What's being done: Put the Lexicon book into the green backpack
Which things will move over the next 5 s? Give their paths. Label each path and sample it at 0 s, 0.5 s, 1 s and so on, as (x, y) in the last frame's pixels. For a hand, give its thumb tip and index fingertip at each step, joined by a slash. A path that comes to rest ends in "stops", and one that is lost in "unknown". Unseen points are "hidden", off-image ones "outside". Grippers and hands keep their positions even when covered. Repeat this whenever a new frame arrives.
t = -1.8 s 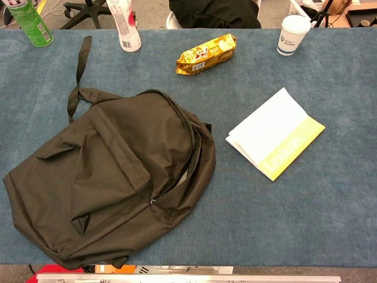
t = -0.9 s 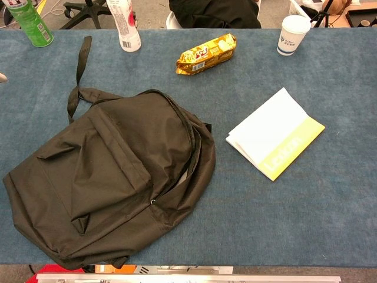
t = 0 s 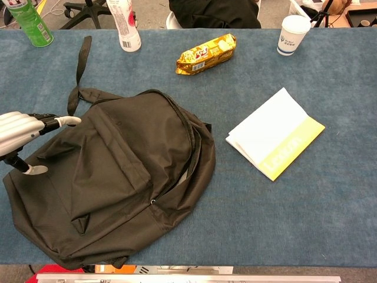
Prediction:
dark green backpack: (112, 177) (112, 177) (111, 178) (116, 170) (118, 147) (122, 132) (128, 136) (128, 136) (128, 136) (129, 135) (133, 126)
left robot hand: (47, 169)/(81, 121) (40, 171)/(71, 125) (45, 162)/(63, 138) (55, 137)/(70, 119) (70, 90)/(70, 87) (89, 63)/(93, 58) (78, 58)/(96, 32) (54, 102)/(76, 74) (57, 159)/(91, 114) (68, 178)/(105, 132) (70, 161)/(104, 116)

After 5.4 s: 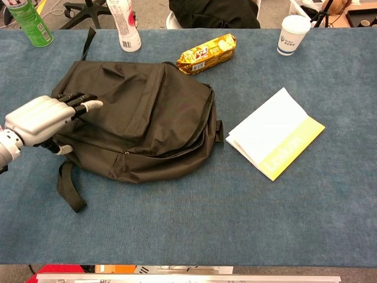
dark green backpack: (135, 120) (127, 111) stops
white and yellow Lexicon book: (276, 134) (276, 134) (276, 134) (276, 134) (276, 134) (275, 134) (271, 132) (256, 124) (241, 115) (244, 103) (270, 75)
left robot hand: (72, 148)/(103, 104) (39, 105)/(57, 55) (24, 105)/(33, 44) (15, 117)/(21, 52) (10, 131)/(17, 67) (9, 135)/(16, 71) (9, 135)/(16, 71) (8, 135)/(14, 70) (6, 133)/(11, 66) (4, 127)/(9, 59) (21, 125)/(37, 64)
right robot hand: outside outside (376, 109)/(359, 60) (356, 128)/(332, 80) (328, 149)/(298, 105) (312, 151)/(283, 112) (303, 143)/(277, 110) (289, 127)/(270, 107) (272, 112)/(261, 106) (271, 96)/(266, 90) (300, 64)/(295, 53)

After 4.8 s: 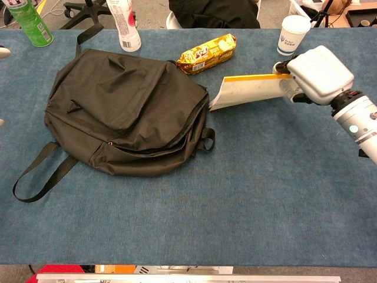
white and yellow Lexicon book: (254, 90) (295, 52) (322, 35) (329, 35) (332, 35) (335, 32) (338, 31) (339, 29) (333, 31) (316, 40) (281, 59)
left robot hand: (4, 121)/(11, 52) (47, 130)/(77, 80) (94, 142)/(129, 100) (126, 146)/(160, 108) (143, 155)/(180, 118) (153, 149)/(187, 109) (159, 150)/(191, 108) (162, 146)/(191, 102) (158, 122)/(176, 82) (139, 90)/(146, 63) (127, 74)/(128, 49)
right robot hand: (280, 82)/(275, 73) (329, 37)/(325, 22) (362, 18)/(357, 2) (372, 18)/(367, 0) (376, 19)/(373, 0) (376, 16)/(376, 0) (376, 14)/(376, 0) (376, 13)/(376, 0) (371, 14)/(370, 2) (356, 23)/(354, 7) (317, 40)/(312, 26)

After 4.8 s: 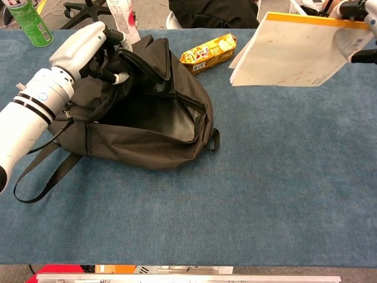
dark green backpack: (134, 108) (132, 107) (131, 107) (131, 106) (132, 104) (131, 104) (130, 105) (129, 105) (128, 105) (126, 105) (123, 104)
white and yellow Lexicon book: (299, 51) (256, 73) (219, 83) (191, 81) (176, 94) (178, 106) (178, 111) (172, 111) (160, 116) (150, 120) (141, 122)
left robot hand: (128, 75)/(131, 51) (124, 71)/(125, 46) (123, 71)/(123, 45) (123, 68)/(121, 41) (121, 64)/(119, 37) (116, 63)/(116, 37) (113, 65)/(112, 39) (112, 67)/(112, 42) (112, 67)/(112, 41) stops
right robot hand: (336, 32)/(332, 16) (288, 52)/(281, 40) (249, 60)/(241, 50) (219, 58)/(209, 48) (199, 73)/(190, 64) (201, 92)/(191, 84) (205, 104)/(195, 95) (198, 103)/(186, 93) (186, 110)/(173, 99) (174, 114)/(161, 103) (164, 113)/(150, 102)

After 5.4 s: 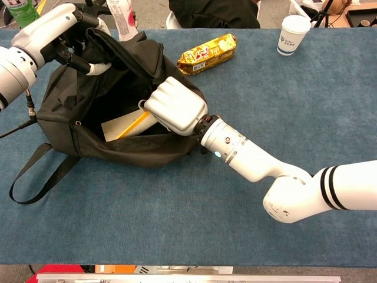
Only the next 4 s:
dark green backpack: (121, 104) (121, 104) (122, 104) (122, 105) (124, 109) (126, 113) (124, 112) (126, 120) (126, 123)
white and yellow Lexicon book: (134, 124) (136, 125) (143, 120) (148, 118) (150, 120) (150, 123) (151, 126) (152, 130) (152, 131)
left robot hand: (110, 64)/(110, 37) (110, 62)/(109, 34) (108, 62)/(108, 34) (106, 63)/(106, 35) (112, 78)/(120, 48) (122, 107)/(143, 69) (131, 149)/(162, 98) (131, 128)/(153, 66) (77, 104)/(90, 43)
right robot hand: (156, 117)/(141, 106) (159, 119)/(146, 108) (170, 118)/(143, 93) (185, 115)/(150, 77) (228, 94)/(197, 53) (287, 68)/(260, 21) (330, 54)/(308, 2) (340, 53)/(323, 2) outside

